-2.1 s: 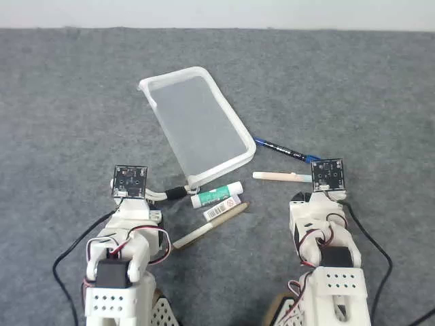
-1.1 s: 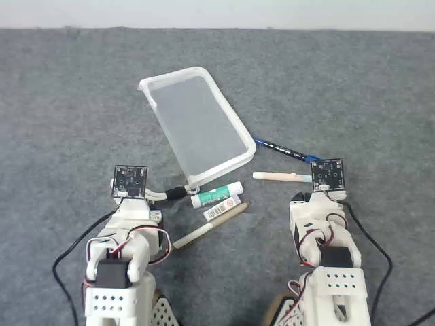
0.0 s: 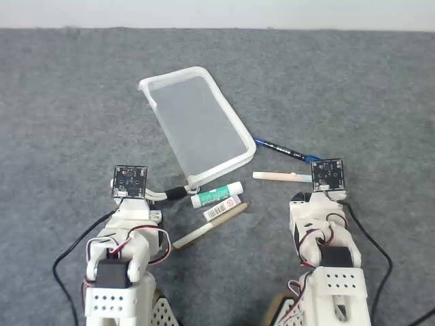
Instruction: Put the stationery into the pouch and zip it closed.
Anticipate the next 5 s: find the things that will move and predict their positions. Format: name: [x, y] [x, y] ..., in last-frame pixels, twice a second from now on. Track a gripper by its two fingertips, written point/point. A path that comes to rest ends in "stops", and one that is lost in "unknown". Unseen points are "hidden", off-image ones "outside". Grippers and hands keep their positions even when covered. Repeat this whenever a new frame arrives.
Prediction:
white mesh zipper pouch: [197, 124] [197, 124] [197, 124] [197, 124] [197, 124] [197, 124] [194, 109] [194, 109] [194, 109] [193, 109] [191, 110]
left gripper: [141, 206]/[146, 206] [139, 199]/[144, 199] [109, 192]/[114, 190] [107, 191]/[113, 189] [106, 188]/[111, 187] [105, 186]/[111, 185] [105, 186]/[111, 185] [100, 187]/[105, 185] [84, 188]/[89, 187] [73, 190]/[79, 188] [73, 190]/[79, 188]
right gripper: [300, 192]/[306, 193] [301, 183]/[307, 183] [304, 149]/[310, 149] [257, 152]/[262, 150] [223, 164]/[228, 161] [217, 162]/[222, 160] [222, 138]/[228, 136] [219, 126]/[232, 124] [191, 147]/[216, 142] [173, 171]/[200, 165] [174, 173]/[193, 168]

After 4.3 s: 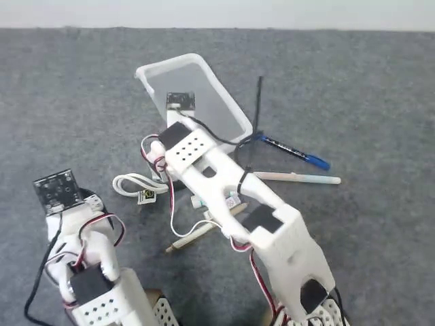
right gripper: [173, 170]/[203, 164] [174, 172]/[196, 167] [175, 174]/[189, 169] [176, 175]/[183, 172] [193, 173]/[199, 169] [208, 171]/[215, 164] [206, 166]/[224, 149] [209, 156]/[230, 139] [211, 170]/[235, 153] [207, 171]/[232, 159] [203, 173]/[230, 164]

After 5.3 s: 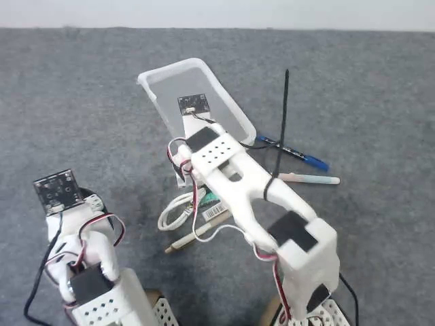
white mesh zipper pouch: [198, 114] [197, 114] [196, 113] [195, 114] [194, 111] [192, 105] [191, 109] [189, 119] [189, 123] [186, 127] [181, 131]
left gripper: [73, 190]/[79, 188] [73, 187]/[78, 186] [73, 187]/[78, 186] [73, 187]/[78, 186] [84, 192]/[90, 190] [79, 172]/[119, 164] [106, 160]/[152, 153] [135, 161]/[179, 160] [137, 160]/[180, 160] [137, 159]/[170, 161] [139, 158]/[145, 160]
right gripper: [195, 185]/[220, 177] [197, 188]/[213, 181] [199, 187]/[206, 183] [196, 181]/[203, 176] [194, 173]/[201, 168] [182, 148]/[189, 142] [184, 146]/[191, 141] [184, 162]/[190, 157] [188, 170]/[194, 164] [188, 177]/[195, 170] [191, 173]/[198, 167]

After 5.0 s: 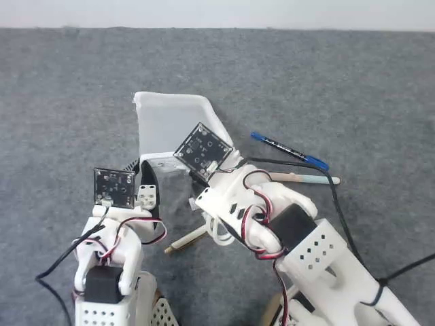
white mesh zipper pouch: [181, 131] [169, 134] [175, 137] [174, 135] [187, 141] [187, 145] [176, 151] [170, 155] stops
left gripper: [139, 158]/[145, 160] [120, 160]/[124, 160] [118, 162]/[153, 160] [117, 158]/[147, 158] [123, 158]/[155, 164] [132, 162]/[150, 167] [126, 165]/[132, 169] [117, 166]/[124, 169] stops
right gripper: [191, 173]/[198, 167] [215, 145]/[222, 141] [224, 141]/[230, 136] [224, 152]/[230, 147] [228, 162]/[235, 156] [230, 164]/[252, 149] [231, 161]/[264, 134] [243, 153]/[273, 126] [256, 151]/[280, 128] [264, 155]/[285, 135] [272, 155]/[287, 139]

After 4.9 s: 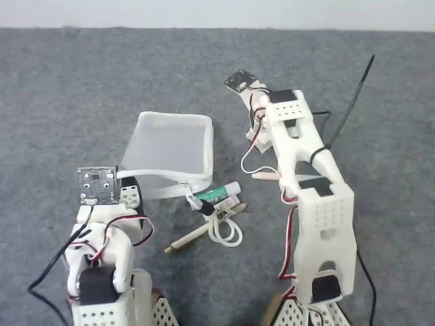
white mesh zipper pouch: [170, 155] [170, 155] [168, 154] [162, 151] [156, 139] [151, 127] [147, 125] stops
blue and black marker: hidden [281, 150] [281, 148] [286, 138] [291, 128] [264, 126] [223, 107] [200, 91] [185, 84] [174, 83] [164, 82]
pastel pink and blue pen: [296, 178] [291, 190] [291, 189] [291, 189] [291, 189] [291, 189] [291, 189] hidden hidden hidden hidden
left gripper: [117, 166]/[124, 169] [117, 166]/[124, 169] [115, 164]/[122, 167] [110, 155]/[116, 157] [106, 134]/[112, 136] [102, 120]/[108, 120] [97, 118]/[103, 117] stops
right gripper: [272, 158]/[290, 139] [271, 144]/[277, 139] [270, 136]/[276, 132] [274, 120]/[280, 117] [276, 96]/[284, 93] [243, 88]/[255, 83] [195, 64]/[210, 59] [172, 47]/[188, 42] [162, 48]/[178, 42] [149, 45]/[165, 38] [136, 41]/[151, 33]

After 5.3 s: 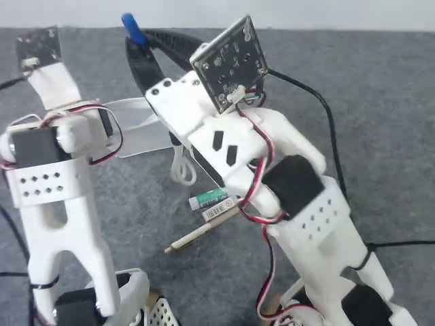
blue and black marker: [158, 81] [138, 88] [139, 99] [152, 122] hidden hidden hidden hidden hidden hidden hidden
pastel pink and blue pen: hidden [291, 189] [291, 189] [291, 189] [291, 189] [291, 189] hidden hidden hidden hidden [288, 198]
right gripper: [128, 39]/[143, 31] [102, 47]/[118, 39] [108, 69]/[121, 61] [133, 103]/[145, 94] [141, 114]/[161, 95] [170, 127]/[196, 103] [224, 150]/[251, 128] [251, 192]/[271, 168] [262, 197]/[277, 173] [269, 197]/[280, 179] [270, 194]/[275, 187]

